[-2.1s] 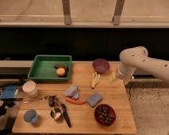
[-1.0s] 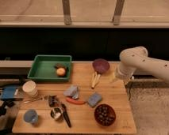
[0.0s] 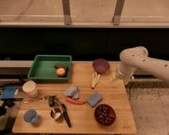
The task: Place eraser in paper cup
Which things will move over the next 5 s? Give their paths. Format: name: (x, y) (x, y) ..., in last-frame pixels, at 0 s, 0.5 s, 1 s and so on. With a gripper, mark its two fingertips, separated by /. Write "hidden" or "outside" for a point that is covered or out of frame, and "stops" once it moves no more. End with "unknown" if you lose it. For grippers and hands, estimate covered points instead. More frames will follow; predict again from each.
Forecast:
robot's right gripper: (111, 82)/(127, 83) (105, 78)/(120, 76) (89, 71)/(102, 67) (73, 67)/(84, 60) (72, 67)/(82, 60) (69, 68)/(79, 60) (61, 67)/(70, 58) (58, 67)/(65, 58) (56, 67)/(63, 58) (56, 68)/(63, 59) (55, 69)/(62, 60)

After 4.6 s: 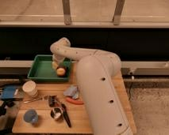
dark eraser: (61, 67) (61, 67) (61, 67) (61, 67) (61, 67) (60, 68) (59, 68) (58, 64) (55, 62) (49, 65) (43, 69)
robot's right gripper: (56, 68)/(63, 59) (55, 69)/(61, 60) (56, 69)/(62, 60) (56, 70)/(62, 62) (56, 71)/(63, 63) (57, 70)/(62, 64) (59, 67)/(60, 66) (58, 63)/(58, 62) (54, 59)/(55, 59) (48, 63)/(48, 62) (42, 65)/(43, 65)

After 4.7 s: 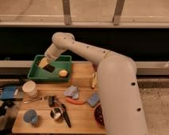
dark eraser: (46, 67) (41, 70) (37, 74) (30, 77) (24, 80) (21, 81) (23, 83) (24, 83) (25, 83) (28, 84) (29, 84)
robot's right gripper: (45, 64)/(46, 64) (43, 65)/(43, 65) (41, 68)/(41, 67) (29, 75)/(29, 75) (23, 78)/(24, 77) (20, 79)/(20, 78) (21, 81)/(21, 81) (21, 84)/(24, 78) (21, 86)/(27, 77) (21, 87)/(29, 75) (20, 83)/(28, 69)

